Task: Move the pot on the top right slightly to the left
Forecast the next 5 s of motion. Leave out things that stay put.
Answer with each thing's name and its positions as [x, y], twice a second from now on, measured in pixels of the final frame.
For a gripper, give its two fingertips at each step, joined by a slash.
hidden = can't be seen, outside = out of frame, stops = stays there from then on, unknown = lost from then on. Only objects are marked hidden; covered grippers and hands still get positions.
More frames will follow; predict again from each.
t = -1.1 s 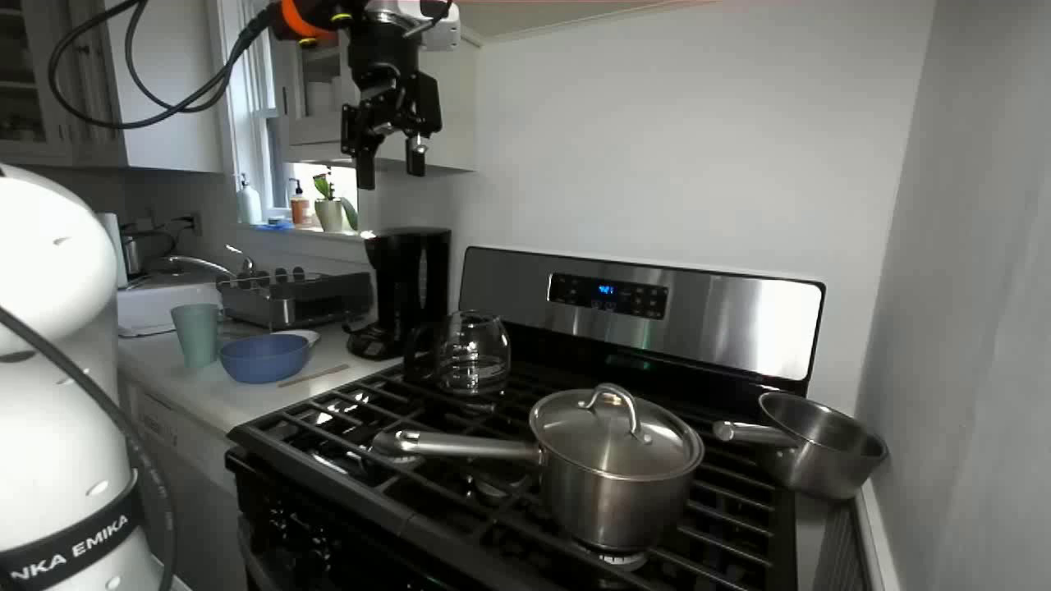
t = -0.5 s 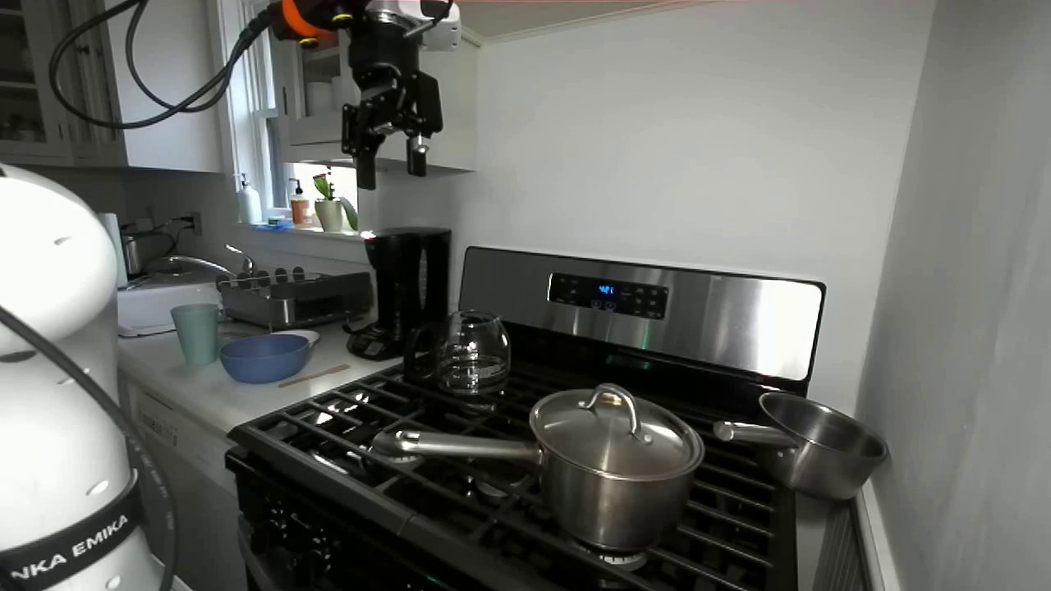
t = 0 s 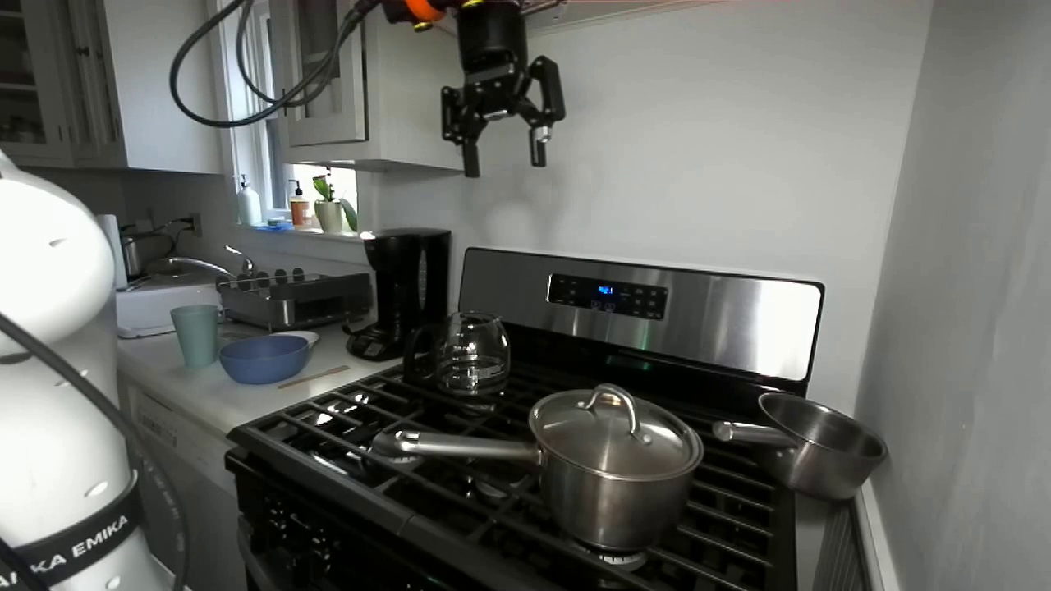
gripper: [536, 164]/[475, 176] [657, 191]/[587, 199] [692, 223]/[621, 224] [697, 224]/[626, 226] [739, 278]/[670, 277] [774, 330]/[704, 325] [783, 365]/[716, 356] [795, 390]/[729, 379] [797, 408]/[734, 398] [781, 417]/[751, 412] [763, 413]/[758, 413]

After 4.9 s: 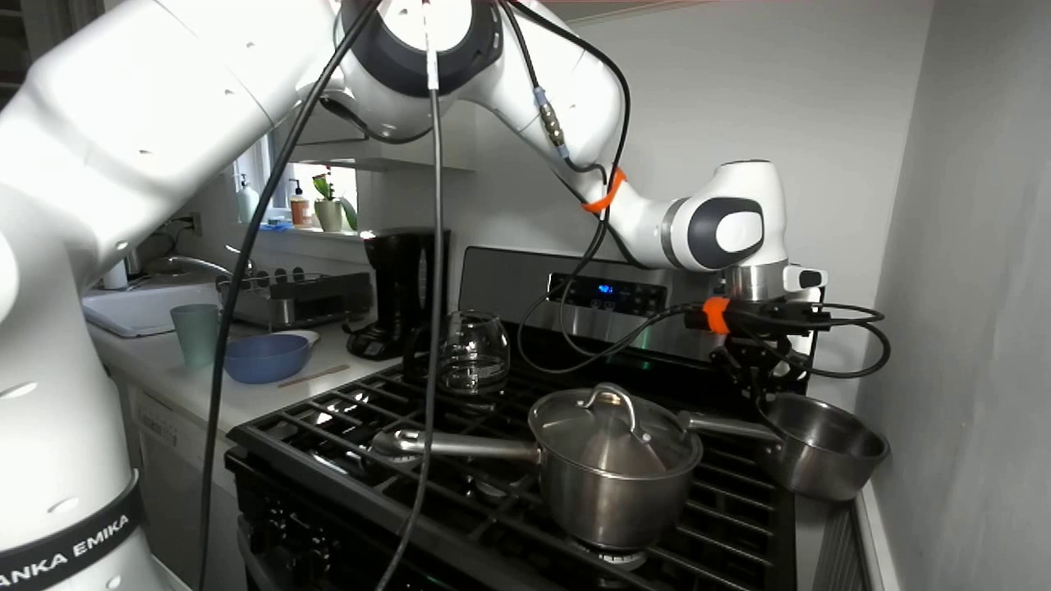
small open steel saucepan: [813, 445] [813, 442] [811, 427] [741, 355] [680, 338] [666, 350] [663, 374] [666, 396] [664, 409] stops
gripper: [764, 414]/[757, 413] [764, 411]/[759, 410] [760, 393]/[755, 393] [708, 326]/[703, 325] [660, 314]/[657, 314] [655, 319]/[653, 318] [647, 356]/[645, 355] [656, 383]/[655, 383] [661, 386]/[657, 385] [663, 359]/[646, 358] [677, 301]/[637, 306]

